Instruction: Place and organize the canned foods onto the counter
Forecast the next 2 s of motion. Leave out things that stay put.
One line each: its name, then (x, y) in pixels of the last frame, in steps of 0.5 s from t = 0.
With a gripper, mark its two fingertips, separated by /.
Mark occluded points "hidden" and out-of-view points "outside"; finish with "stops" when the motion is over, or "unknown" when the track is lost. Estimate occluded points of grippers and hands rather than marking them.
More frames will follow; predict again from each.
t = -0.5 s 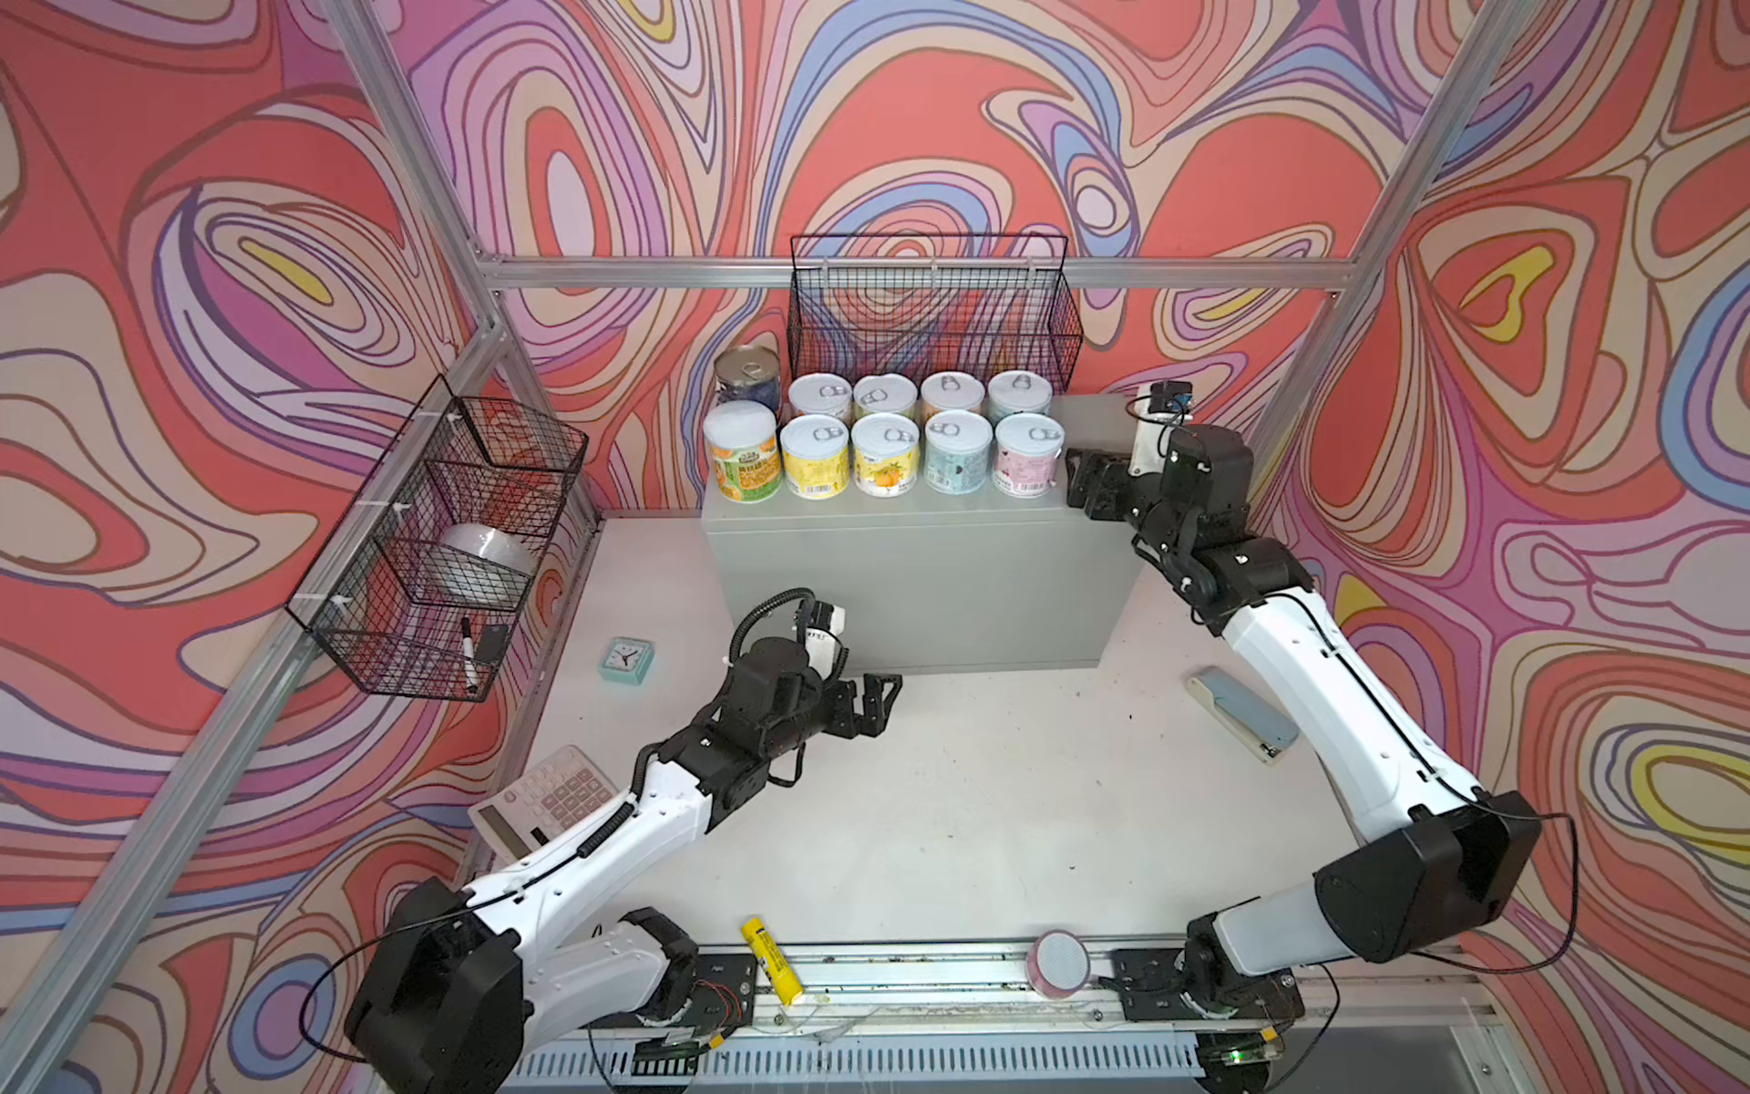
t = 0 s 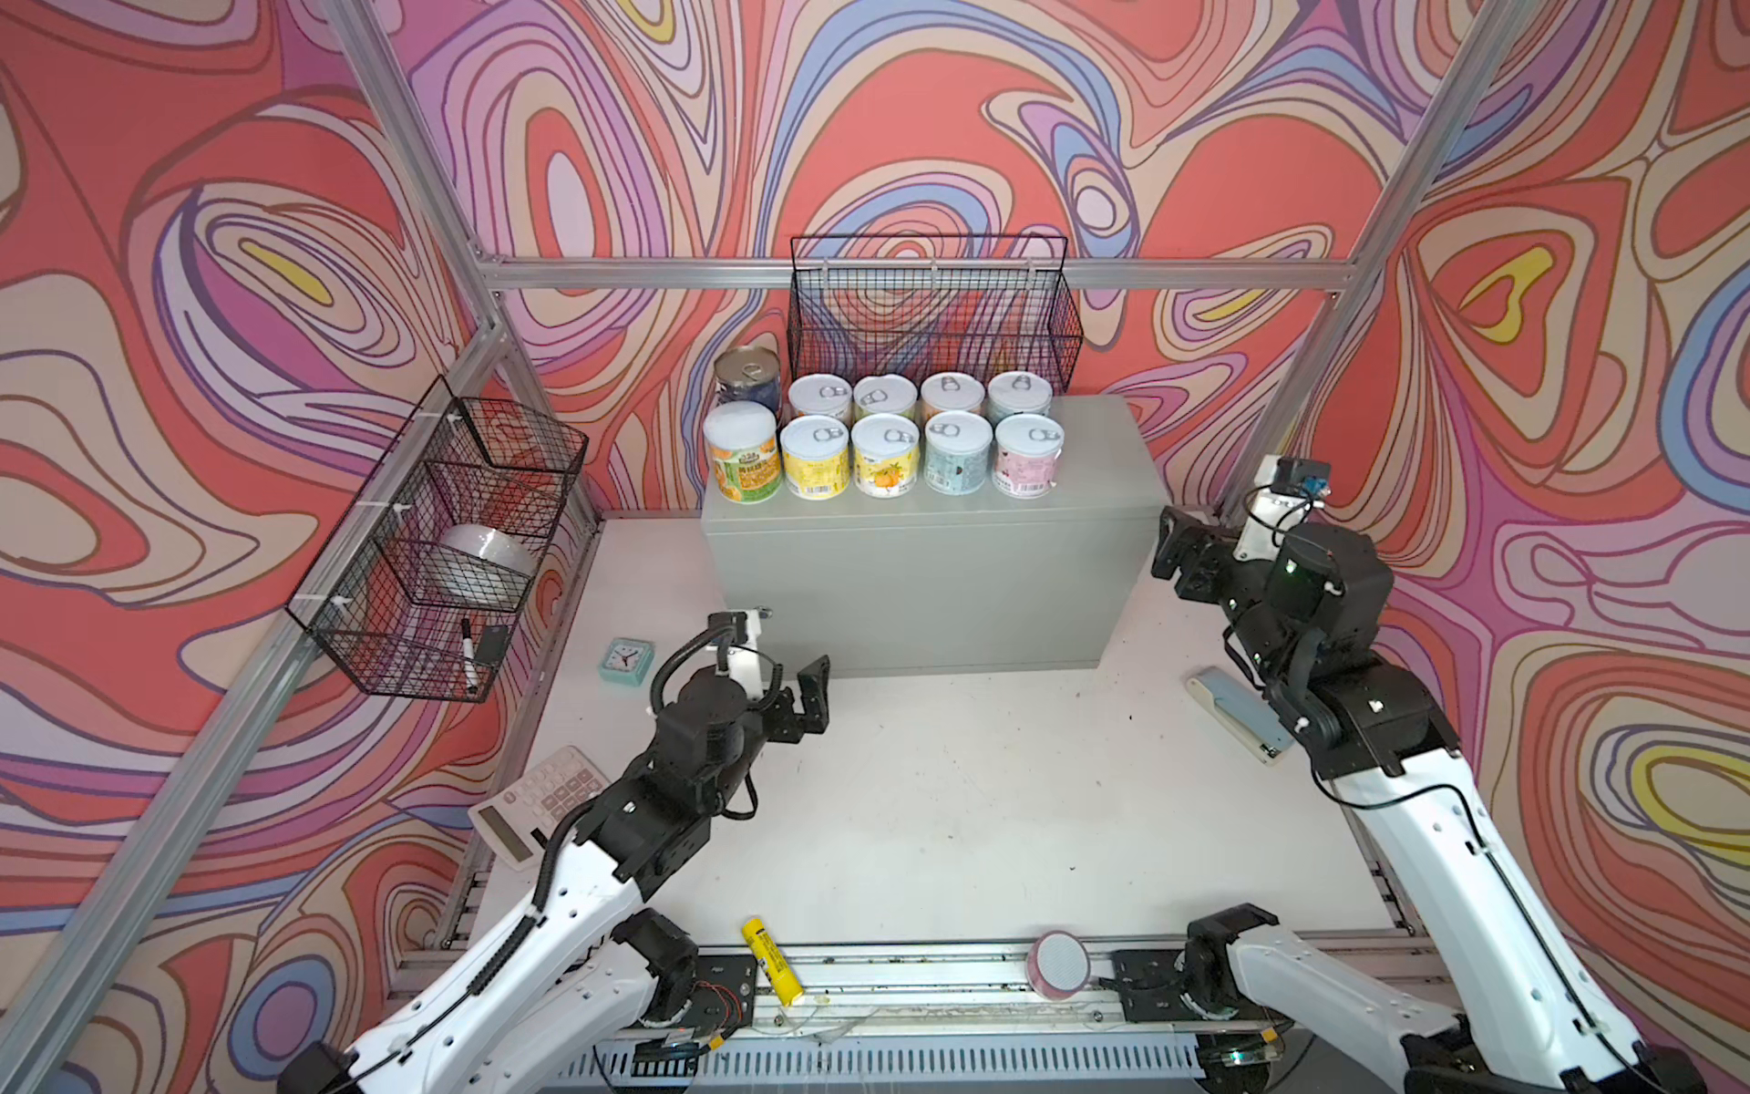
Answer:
robot's left gripper: (752, 657)/(825, 660) (675, 680)/(756, 677) (620, 711)/(693, 693) (657, 671)/(726, 664) (657, 659)/(725, 652)
robot's right gripper: (1163, 511)/(1247, 524) (1123, 646)/(1196, 658) (1103, 627)/(1171, 638) (1123, 649)/(1190, 662) (1118, 627)/(1181, 636)

